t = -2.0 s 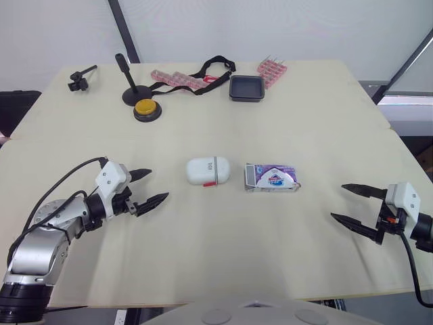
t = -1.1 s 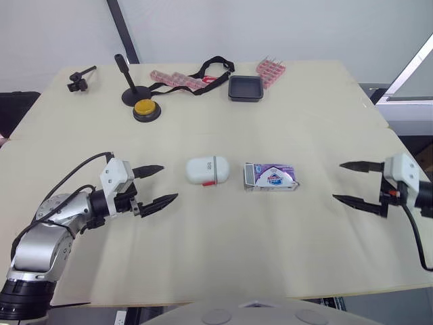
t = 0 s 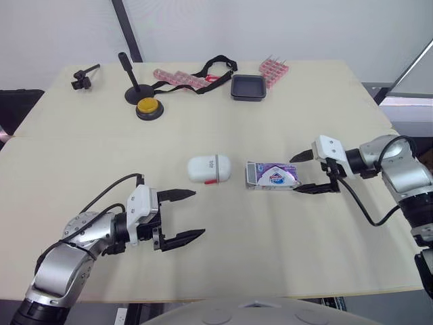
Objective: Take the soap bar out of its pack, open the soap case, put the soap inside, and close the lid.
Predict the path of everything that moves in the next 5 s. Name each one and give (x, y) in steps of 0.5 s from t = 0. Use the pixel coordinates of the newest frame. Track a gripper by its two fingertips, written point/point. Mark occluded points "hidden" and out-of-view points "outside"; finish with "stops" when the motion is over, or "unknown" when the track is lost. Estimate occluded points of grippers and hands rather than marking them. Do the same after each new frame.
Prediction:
purple and white soap carton: (273, 177) (273, 177) (273, 177) (273, 176) (275, 175) (283, 173) (294, 172) (313, 166) (341, 146) (354, 137) (350, 147)
left gripper: (196, 192)/(206, 230) (194, 194)/(203, 231) (195, 188)/(206, 224) (194, 193)/(204, 230) (192, 196)/(202, 233) (194, 192)/(204, 228) (200, 186)/(210, 223) stops
right gripper: (289, 162)/(292, 190) (286, 162)/(290, 189) (288, 163)/(291, 190) (290, 164)/(290, 186) (294, 162)/(292, 183) (305, 157)/(304, 178) (316, 154)/(317, 176) (336, 147)/(337, 168) (367, 133)/(358, 150) (378, 135)/(364, 147) (370, 154)/(355, 165)

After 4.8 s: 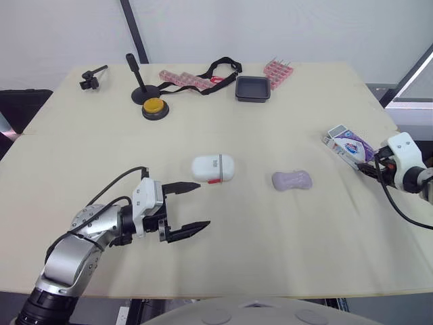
white soap case body: (208, 169) (208, 169) (208, 169) (208, 169) (209, 170) (211, 170) (212, 168) (214, 167) (219, 166) (227, 172) (228, 174)
white soap case lid: (229, 168) (229, 168) (229, 168) (229, 168) (230, 169) (231, 169) (232, 167) (236, 165) (243, 165) (255, 171) (255, 174)
left gripper: (201, 185)/(210, 221) (201, 184)/(211, 221) (202, 166)/(209, 200) (204, 148)/(207, 179) (212, 155)/(211, 183) (215, 156)/(214, 184) (214, 155)/(214, 181) (217, 153)/(219, 180) (223, 151)/(225, 182) (233, 153)/(233, 189) (233, 155)/(233, 191)
right gripper: (369, 154)/(356, 165) (372, 153)/(353, 166) (338, 175)/(326, 200) (304, 196)/(300, 234) (308, 196)/(301, 231) (309, 195)/(301, 229) (310, 195)/(301, 230) (301, 180)/(292, 210) (287, 165)/(277, 188) (265, 169)/(255, 177) (260, 172)/(251, 175)

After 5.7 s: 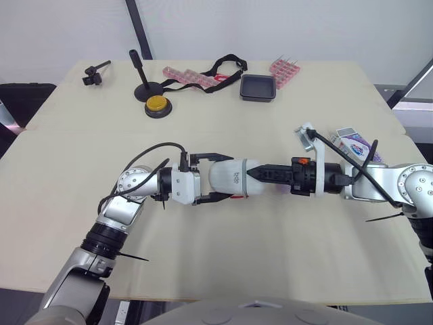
white soap case body: (229, 177) (231, 177) (226, 179) (226, 178) (227, 178) (227, 178) (226, 180) (215, 170) (211, 170) (209, 173) (206, 176)
white soap case lid: (256, 177) (267, 179) (329, 177) (334, 176) (338, 176) stops
grey ribbed soap tray: hidden (237, 178) (232, 179) (233, 178) (233, 178) (233, 178) (232, 181) (220, 171) (221, 174) (227, 179) (233, 183)
left gripper: (234, 158)/(233, 195) (235, 158)/(234, 196) (229, 161)/(229, 196) (230, 161)/(230, 196) (230, 161)/(231, 196) (230, 161)/(231, 196) (228, 163)/(229, 198) (219, 155)/(217, 185) (215, 155)/(210, 184) (213, 159)/(206, 186) (210, 162)/(204, 190)
right gripper: (252, 176)/(246, 172) (262, 177)/(257, 175) (323, 175)/(319, 173) (328, 169)/(323, 176) (333, 162)/(326, 179) (330, 144)/(323, 170) (287, 176)/(282, 213) (286, 199)/(281, 237) (301, 203)/(292, 239) (310, 203)/(300, 237) (309, 202)/(299, 236)

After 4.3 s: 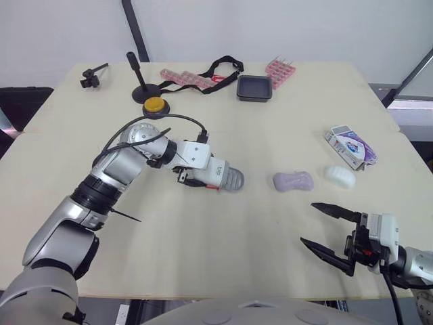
white soap case body: (210, 172) (208, 175) (207, 176) (205, 180) (203, 182) (201, 181) (199, 181) stops
grey ribbed soap tray: (225, 177) (230, 182) (238, 186) stops
left gripper: (214, 158)/(206, 185) (211, 161)/(205, 188) (210, 162)/(205, 190) (208, 165)/(203, 194) (206, 164)/(201, 193) (203, 158)/(199, 189) (188, 178)/(190, 213) (174, 199)/(183, 237) (172, 205)/(184, 242) (175, 209)/(187, 248) (178, 213)/(190, 254)
right gripper: (311, 204)/(300, 238) (310, 203)/(299, 236) (309, 201)/(299, 234) (308, 199)/(298, 233) (308, 199)/(299, 233) (310, 200)/(301, 234) (306, 184)/(301, 218) (299, 167)/(299, 201) (287, 163)/(291, 192) (286, 166)/(289, 192) (284, 170)/(287, 192)

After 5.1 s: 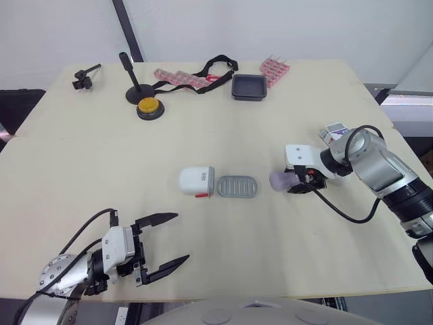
lavender soap bar: (289, 180) (264, 172) (246, 170) (239, 178) (237, 182) stops
left gripper: (179, 214)/(190, 255) (177, 207)/(189, 245) (179, 200)/(192, 236) (185, 192)/(200, 227) (188, 182)/(200, 217) (188, 172)/(194, 206) (189, 162)/(189, 194) (197, 164)/(194, 195) (204, 166)/(200, 195) (206, 163)/(203, 192) (198, 160)/(196, 188)
right gripper: (284, 171)/(287, 192) (260, 163)/(261, 182) (243, 161)/(243, 179) (236, 168)/(236, 187) (242, 173)/(241, 196) (257, 177)/(254, 206) (272, 181)/(267, 216) (280, 186)/(273, 223) (284, 191)/(276, 226) (285, 192)/(277, 227) (281, 178)/(273, 213)

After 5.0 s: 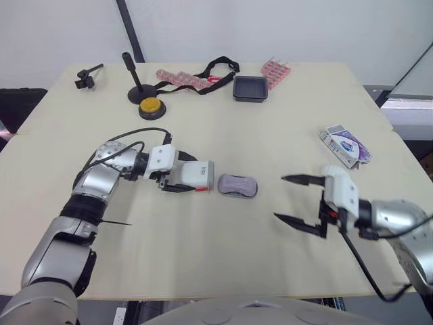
lavender soap bar: (237, 185) (239, 185) (239, 185) (239, 183) (239, 181) (252, 190) (246, 186) (242, 187) (238, 188) (232, 189) (230, 190)
white soap case body: (196, 175) (196, 184) (197, 187) (198, 187) (198, 187) (206, 183) (210, 186) (216, 187) (222, 188) (225, 189) (225, 190)
grey ribbed soap tray: (239, 188) (239, 188) (239, 188) (239, 185) (239, 183) (252, 192) (246, 188) (242, 189) (238, 190) (232, 191) (230, 191)
left gripper: (198, 160)/(196, 188) (199, 168)/(194, 197) (200, 171)/(195, 201) (200, 171)/(196, 201) (200, 171)/(195, 201) (207, 168)/(206, 198) (212, 171)/(209, 200) (218, 172)/(216, 201) (224, 172)/(222, 202) stops
right gripper: (281, 178)/(273, 213) (250, 167)/(243, 197) (241, 172)/(235, 199) (242, 174)/(236, 196) (244, 173)/(238, 194) (256, 179)/(255, 202) (250, 175)/(250, 198) (248, 176)/(247, 200) (246, 177)/(245, 202) (251, 173)/(249, 201) (258, 181)/(256, 194)

